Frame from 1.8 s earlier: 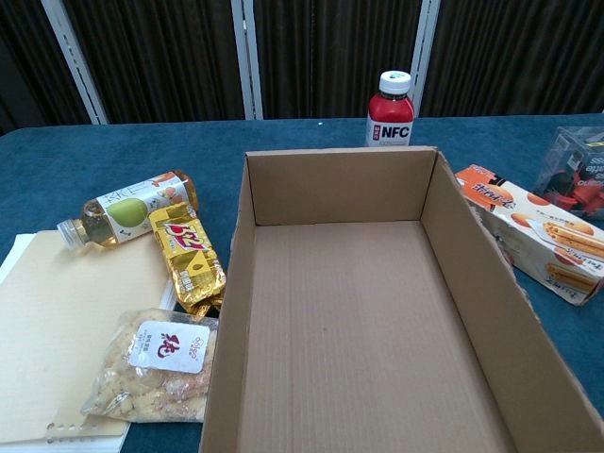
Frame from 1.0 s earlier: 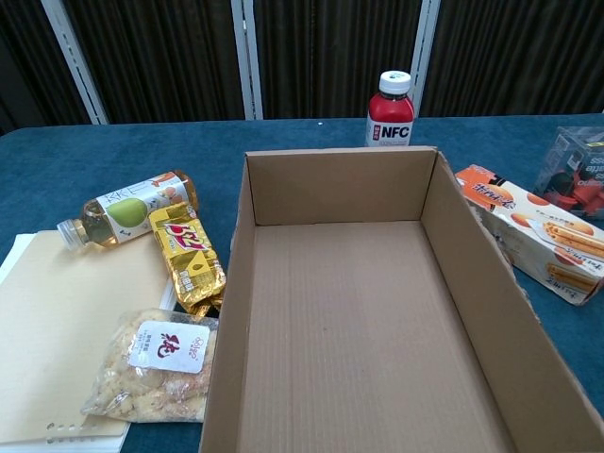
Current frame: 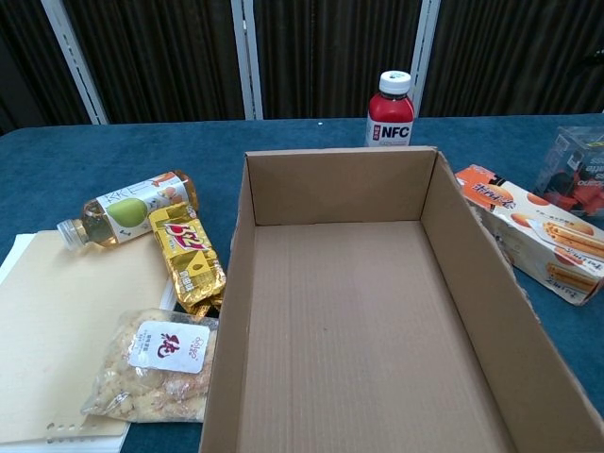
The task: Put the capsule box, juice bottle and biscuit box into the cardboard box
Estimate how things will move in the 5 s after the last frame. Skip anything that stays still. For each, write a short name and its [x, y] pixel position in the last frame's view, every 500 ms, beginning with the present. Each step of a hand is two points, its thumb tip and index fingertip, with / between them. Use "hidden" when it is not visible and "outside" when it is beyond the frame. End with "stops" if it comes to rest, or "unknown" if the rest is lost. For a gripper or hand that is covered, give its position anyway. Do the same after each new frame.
clear coffee capsule box: [579, 174] [579, 174] [579, 174] [583, 172] [582, 159] [567, 121] [515, 55] [415, 66] [343, 185] [299, 258] [299, 260]
right robot hand: [602, 142]/[571, 73] [597, 152]/[551, 90] [586, 166]/[540, 108] [589, 174]/[551, 125] [592, 164]/[563, 115] [584, 129]/[559, 70] [540, 52]/[506, 10] [444, 67]/[415, 0] [436, 139]/[363, 41] [430, 167]/[326, 49] [432, 118]/[342, 16]

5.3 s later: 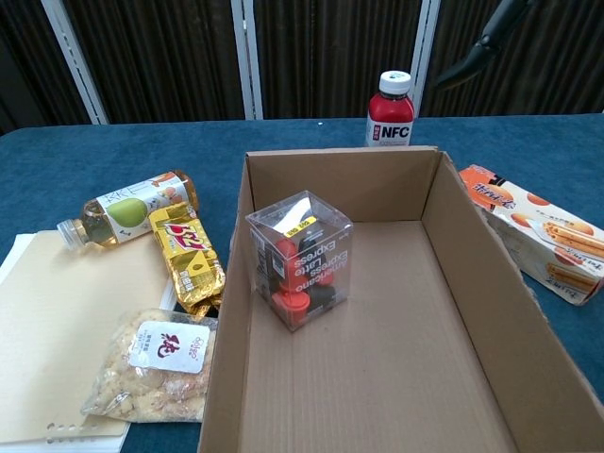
red NFC juice bottle: [389, 132] [389, 132] [389, 132] [389, 132] [389, 132] [391, 133] [380, 121] [361, 100] [332, 54] [381, 0] [422, 40]
right robot hand: [437, 85]/[363, 0] [399, 91]/[354, 6] [380, 91]/[352, 23] [388, 122]/[366, 61] [383, 126]/[367, 80] [375, 116]/[370, 92] [364, 100]/[361, 78] [345, 76]/[342, 55] [313, 17]/[316, 0] [363, 0]/[361, 0] [401, 0]/[396, 0]

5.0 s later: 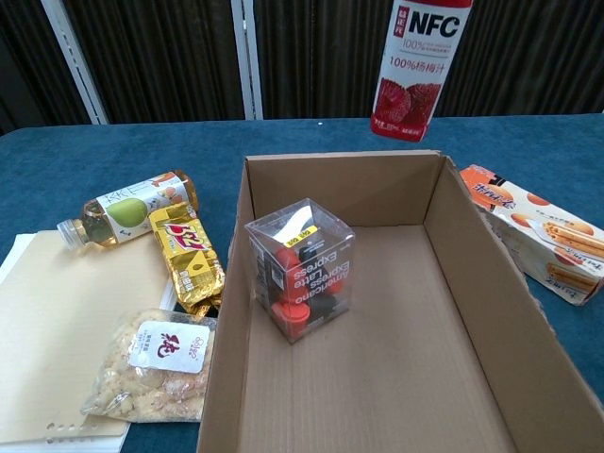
red NFC juice bottle: [422, 40] [440, 113] [399, 351] [396, 380] stops
right robot hand: [401, 0]/[396, 0] [416, 81]/[410, 55] [448, 126]/[396, 42] [473, 58]/[429, 0] [528, 42]/[500, 0] [511, 98]/[502, 31] [487, 135]/[478, 72] [475, 153]/[466, 90] [468, 169]/[456, 105] [461, 185]/[442, 122] [462, 195]/[435, 134]

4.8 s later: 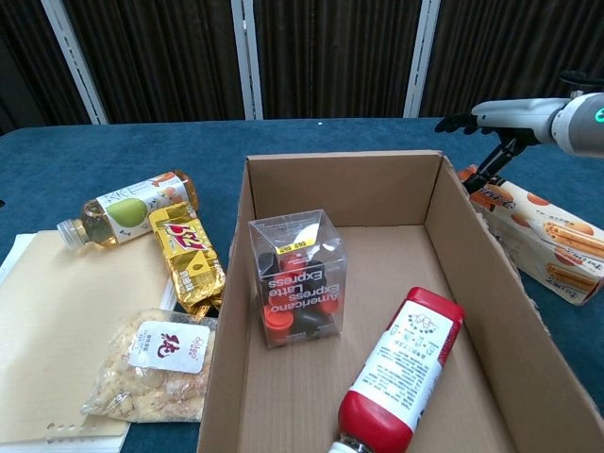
orange and white biscuit box: [533, 233] [533, 233] [533, 233] [533, 233] [531, 232] [530, 223] [514, 164] [487, 119] [471, 132] [458, 194] [467, 213]
right robot hand: [462, 192]/[436, 130] [462, 200]/[434, 140] [469, 207]/[448, 148] [478, 211]/[471, 154] [478, 210]/[472, 164] [478, 200]/[473, 156] [463, 142]/[456, 88] [426, 95]/[424, 28] [396, 104]/[399, 16] [366, 165]/[382, 64] [373, 181]/[394, 77]

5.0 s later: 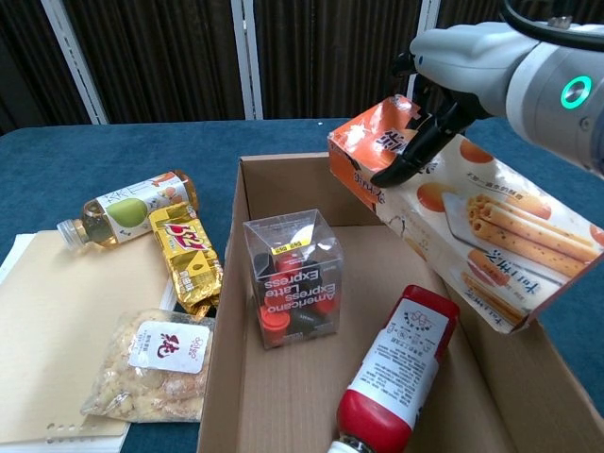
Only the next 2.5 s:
red NFC juice bottle: [394, 378] [394, 378] [398, 395] [399, 401] stops
orange and white biscuit box: [467, 213] [471, 253] [433, 285] [418, 298] stops
right robot hand: [373, 181]/[394, 77] [389, 218]/[387, 99] [373, 202]/[371, 74] [400, 141]/[392, 5] [521, 75]/[528, 0] outside

